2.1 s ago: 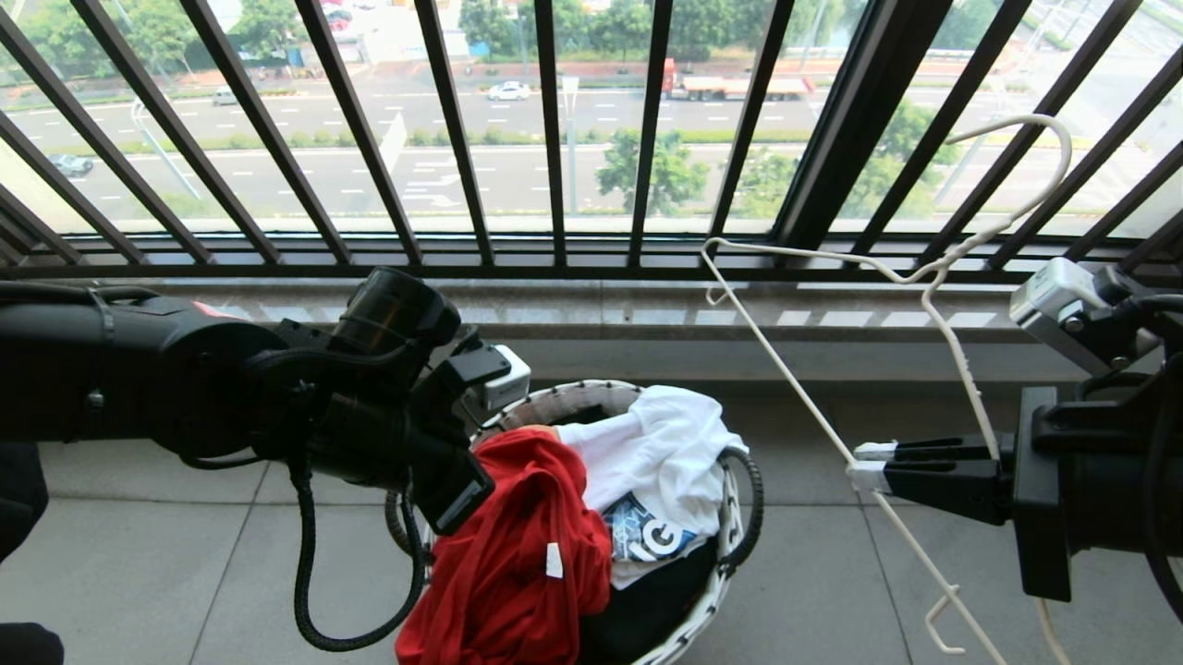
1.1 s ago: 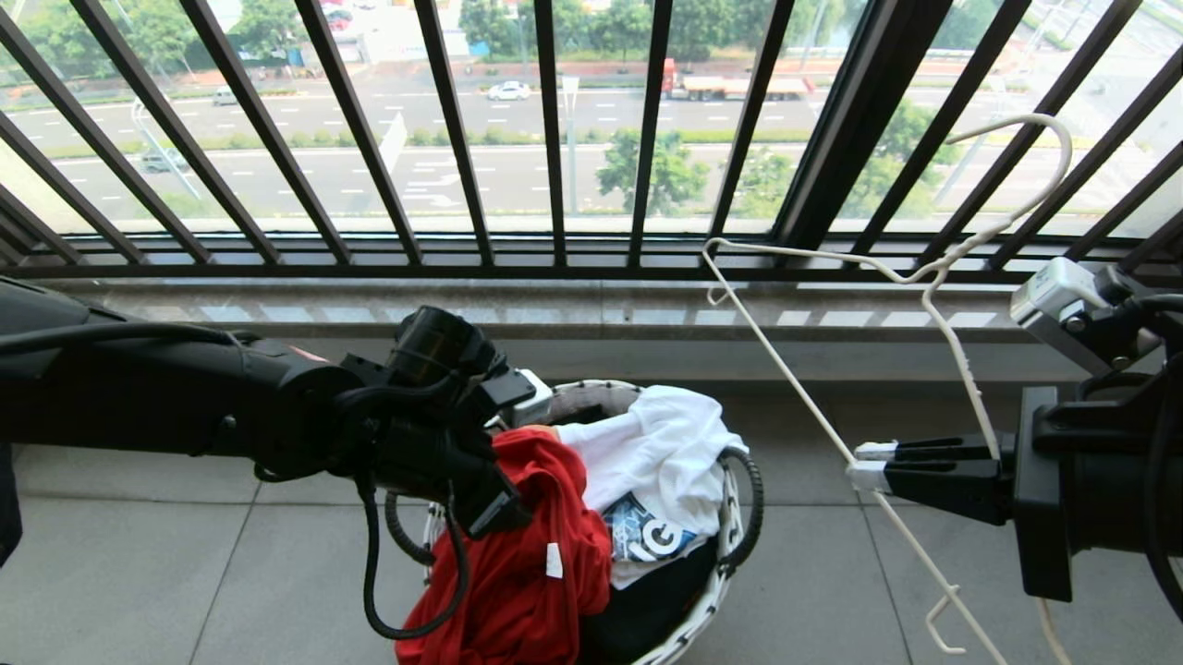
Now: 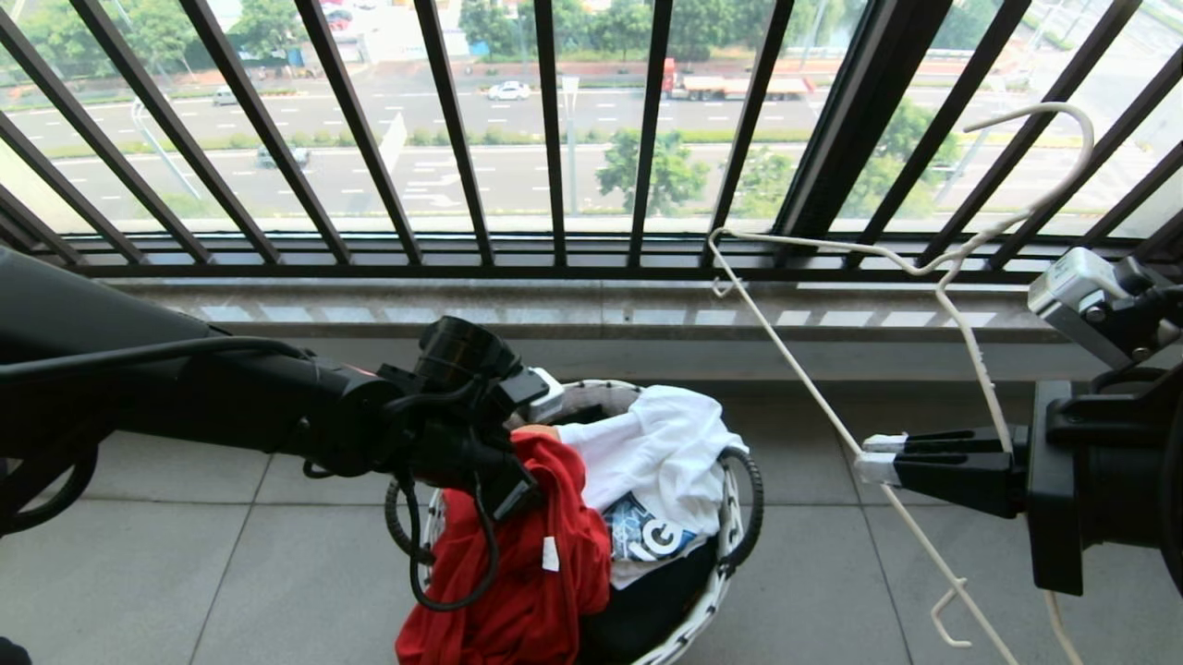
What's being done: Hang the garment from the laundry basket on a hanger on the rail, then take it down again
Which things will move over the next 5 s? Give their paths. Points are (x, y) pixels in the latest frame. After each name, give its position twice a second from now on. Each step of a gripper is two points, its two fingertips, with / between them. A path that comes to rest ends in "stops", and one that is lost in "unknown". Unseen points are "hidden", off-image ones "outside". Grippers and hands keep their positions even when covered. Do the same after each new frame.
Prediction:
red T-shirt: (512, 556) (512, 553) (509, 542) (508, 532) (509, 522) (511, 512) (512, 503) stops
white wire hanger: (930, 384) (938, 379) (930, 385) (900, 403) (852, 454) (812, 506) (815, 507) (844, 473) (849, 464) (855, 453) (857, 453)
robot's left gripper: (519, 460)/(550, 496) (533, 464)/(535, 466) (519, 430)/(522, 433) (514, 383)/(518, 385) (516, 349)/(520, 350) (525, 329)/(528, 329) (522, 310)/(525, 310) (521, 305)/(525, 305) stops
robot's right gripper: (865, 461)/(871, 450) (871, 457)/(877, 446) (867, 461)/(873, 450) (839, 485)/(844, 474) (799, 588)/(802, 569) outside outside/(781, 659) (789, 657)/(791, 631) (790, 636)/(793, 612) (792, 616)/(796, 594) (793, 611)/(797, 589)

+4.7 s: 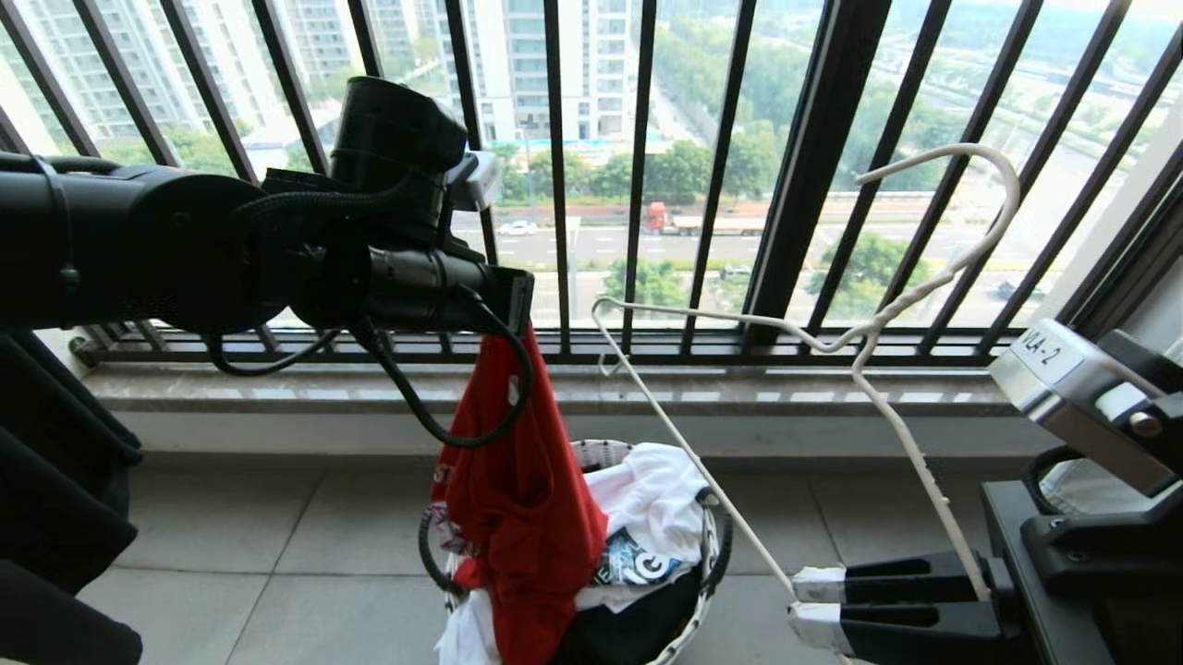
red T-shirt: (521, 499) (521, 502) (523, 504) (524, 505) (535, 513) (550, 520) (559, 523) (567, 537) (569, 536) (569, 516) (567, 505)
white wire hanger: (856, 453) (857, 453) (831, 476) (797, 505) (771, 521) (762, 512) (765, 497) (761, 503) (762, 497) (766, 478) (767, 467)
robot's left gripper: (518, 301)/(522, 301) (518, 300)/(521, 301) (516, 308)/(520, 308) (516, 291)/(520, 291) (532, 285)/(536, 285) (550, 290)/(554, 290) (552, 288)/(556, 289) (578, 311)/(582, 311) (599, 310)/(603, 311) (599, 281)/(604, 282) (551, 241)/(556, 241)
robot's right gripper: (793, 616)/(796, 594) (793, 610)/(797, 589) (794, 611)/(797, 589) outside/(772, 645) outside outside/(727, 654) (721, 642)/(728, 621) (717, 655)/(725, 633) (720, 631)/(728, 611) (731, 595)/(739, 578) (736, 587)/(744, 571)

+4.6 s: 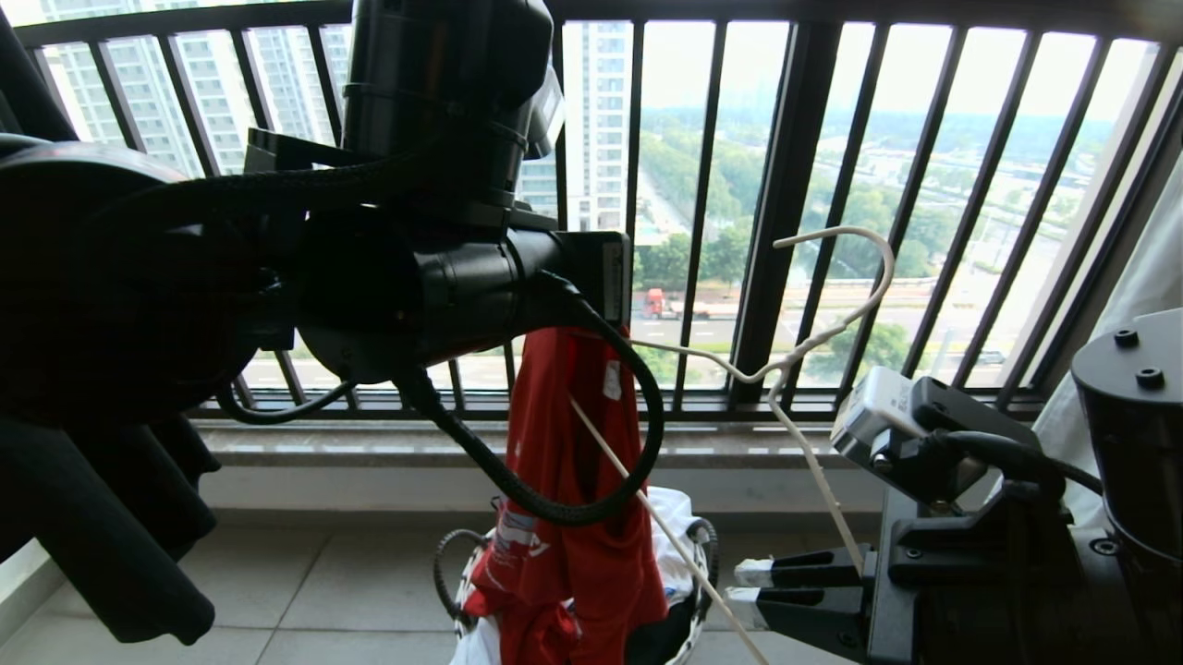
red T-shirt: (569, 512) (566, 504) (563, 496) (560, 487) (546, 459) (562, 473) (575, 491) (589, 509) (607, 521) (624, 526) (640, 519)
white wire hanger: (767, 475) (766, 465) (766, 455) (763, 447) (739, 458) (749, 451) (762, 442) (756, 450) (747, 459) (743, 462) (736, 469)
robot's left gripper: (589, 268)/(594, 268) (550, 242)/(555, 242) (550, 250)/(555, 250) (561, 250)/(566, 250) (553, 205)/(558, 203) (567, 229)/(572, 228) (611, 285)/(616, 285) (656, 318)/(661, 317) (691, 334)/(697, 333) (728, 377)/(735, 377) (759, 379)/(767, 379)
robot's right gripper: (733, 592)/(741, 575) (737, 585)/(745, 569) (739, 558)/(747, 544) (748, 524)/(757, 513) (723, 526)/(732, 515) (728, 519)/(738, 509) (742, 506)/(752, 495) (738, 512)/(747, 501) (721, 532)/(730, 520) (717, 532)/(727, 520) (710, 547)/(719, 535)

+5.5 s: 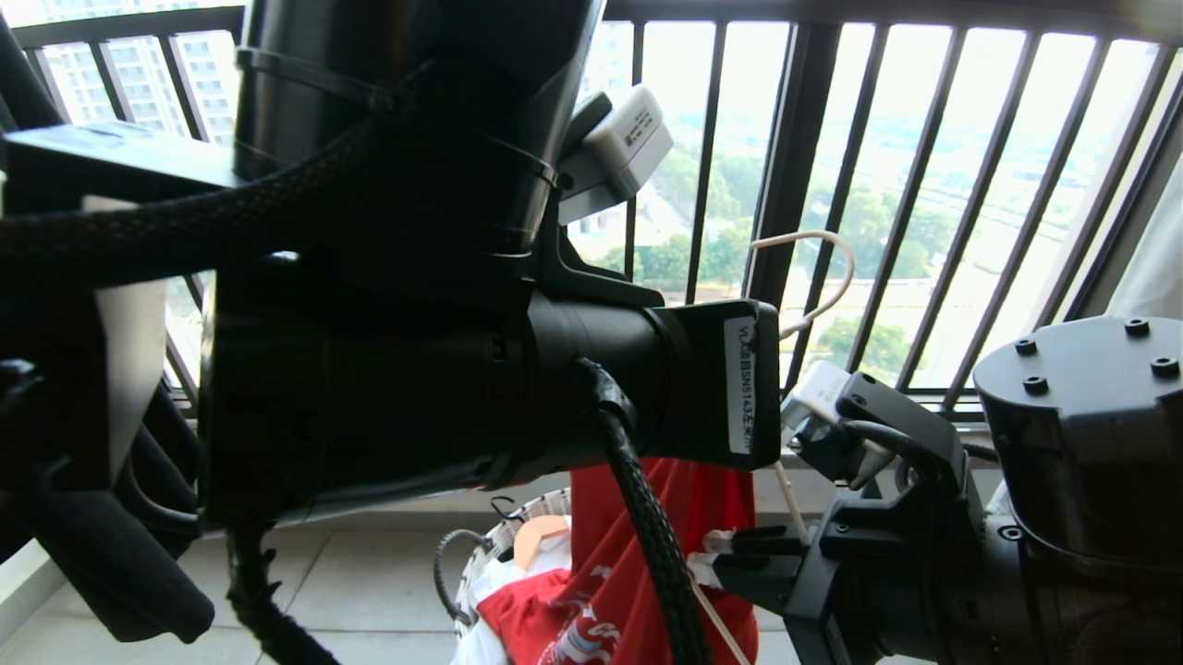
red T-shirt: (643, 519) (642, 522) (643, 521) (638, 508) (641, 513) (645, 512) (643, 507) (642, 499) (633, 486) (606, 472) (579, 470)
white wire hanger: (730, 471) (727, 476) (730, 475) (726, 461) (723, 468) (721, 462) (722, 455) (725, 447) (716, 427) (679, 403) (646, 413)
robot's left gripper: (754, 377)/(761, 377) (763, 384)/(771, 384) (770, 402)/(778, 402) (714, 388)/(832, 399) (702, 361)/(885, 376) (523, 238)/(625, 218) (532, 212)/(537, 211) (506, 242)/(510, 242) (492, 249)/(495, 248) (474, 249)/(476, 249) (434, 317)/(436, 317)
robot's right gripper: (699, 557)/(708, 543) (693, 566)/(703, 552) (692, 565)/(702, 551) (690, 558)/(699, 544) (681, 552)/(691, 538) (678, 555)/(688, 541) (677, 547)/(687, 534) (679, 543)/(689, 529) (678, 516)/(687, 502) (639, 482)/(646, 469) (629, 510)/(633, 494)

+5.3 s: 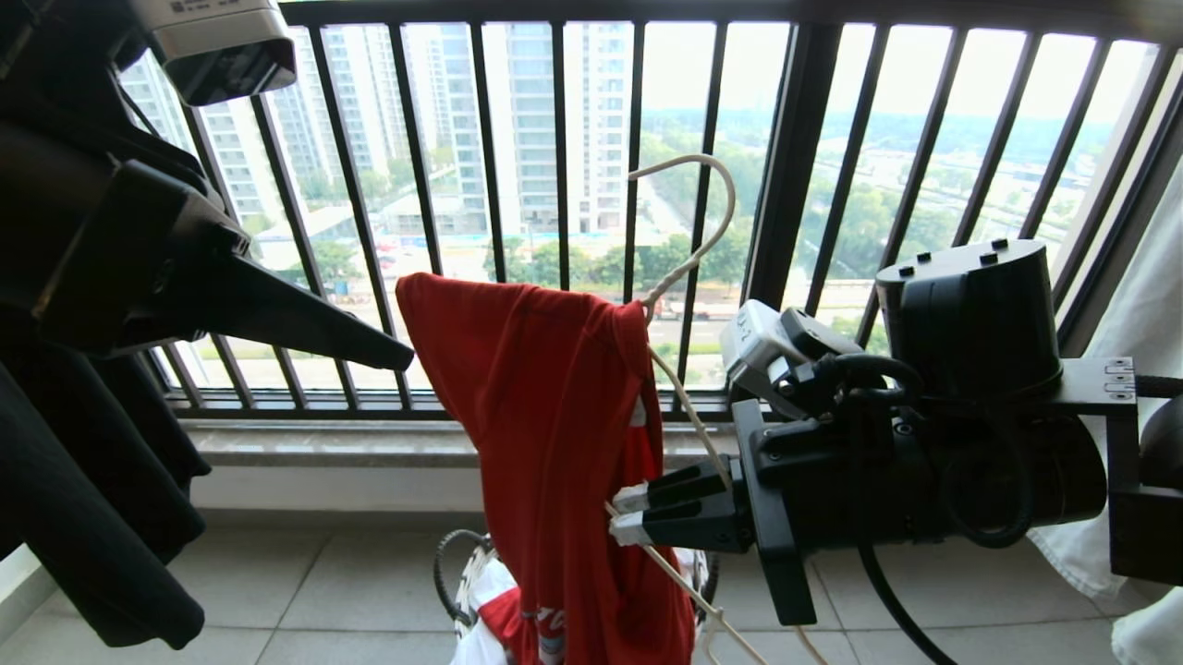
red T-shirt: (562, 469) (525, 495) (493, 504) (478, 503) (483, 499) (489, 496) (490, 494) (490, 502) (484, 509) (477, 513) (465, 519)
white wire hanger: (628, 419) (594, 479) (567, 511) (553, 517) (560, 509) (567, 500) (567, 494) (561, 493) (555, 493) (548, 492) (535, 495)
robot's left gripper: (408, 348)/(409, 349) (388, 363)/(388, 364) (417, 364)/(428, 386) (451, 308)/(478, 333) (459, 318)/(452, 387) (476, 323)/(457, 382) (520, 347)/(508, 408) (534, 372)/(522, 435) (527, 382)/(508, 455) (510, 406)/(491, 487) (506, 416)/(495, 468)
robot's right gripper: (616, 521)/(619, 504) (583, 600)/(586, 579) (563, 662)/(564, 636) (553, 655)/(556, 629) (558, 642)/(560, 617) (563, 631)/(566, 606) (561, 622)/(564, 597) (564, 604)/(567, 580) (569, 588)/(572, 564) (584, 572)/(586, 549) (593, 546)/(596, 524)

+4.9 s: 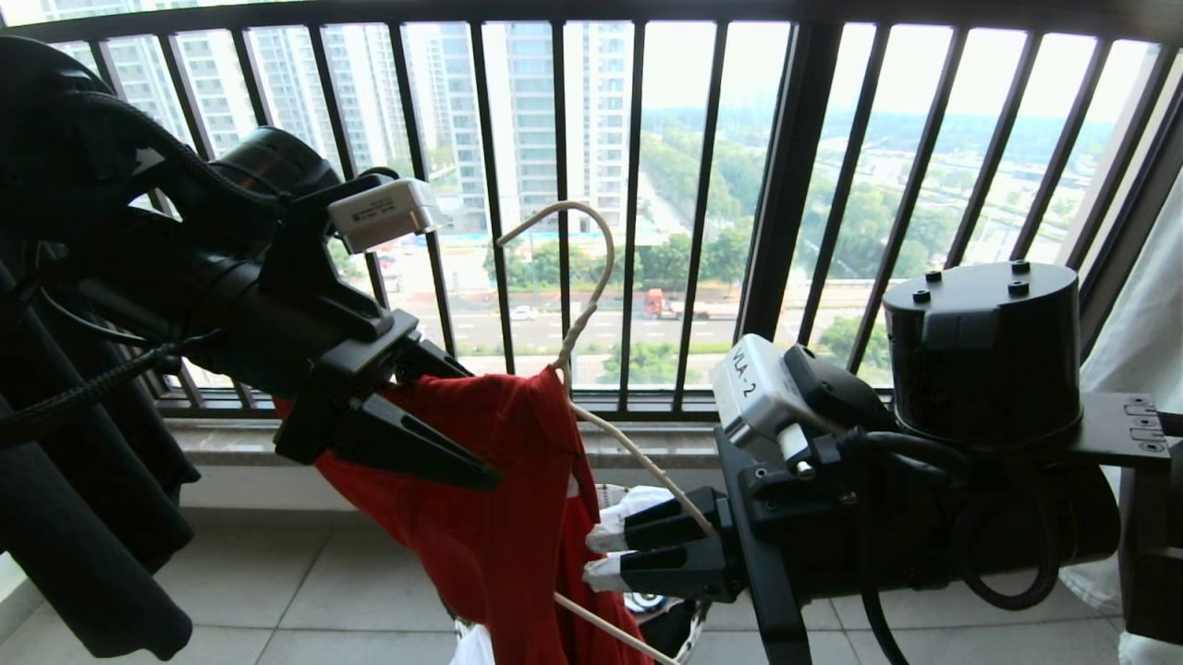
red T-shirt: (473, 515) (443, 527) (427, 536) (446, 526) (430, 513) (422, 494) (404, 476) (396, 457) (388, 438) (379, 431) (376, 430)
white wire hanger: (543, 491) (514, 502) (518, 502) (525, 470) (502, 447) (492, 416) (471, 386) (462, 355) (453, 324) (445, 313) (441, 311)
robot's left gripper: (508, 411)/(493, 478) (501, 434)/(500, 442) (502, 434)/(500, 441) (507, 421)/(506, 428) (505, 403)/(505, 409) (500, 374)/(501, 378) (493, 346)/(495, 347) (477, 317)/(479, 318) (474, 283)/(476, 283) (468, 276)/(469, 275) (467, 275)/(469, 275)
robot's right gripper: (592, 550)/(594, 528) (595, 538)/(598, 516) (590, 505)/(596, 471) (593, 543)/(612, 434) (639, 438)/(674, 348) (755, 405)/(781, 358) (799, 488)/(800, 486) (669, 563)/(678, 558) (584, 541)/(646, 542) (569, 481)/(650, 511) (591, 451)/(675, 493)

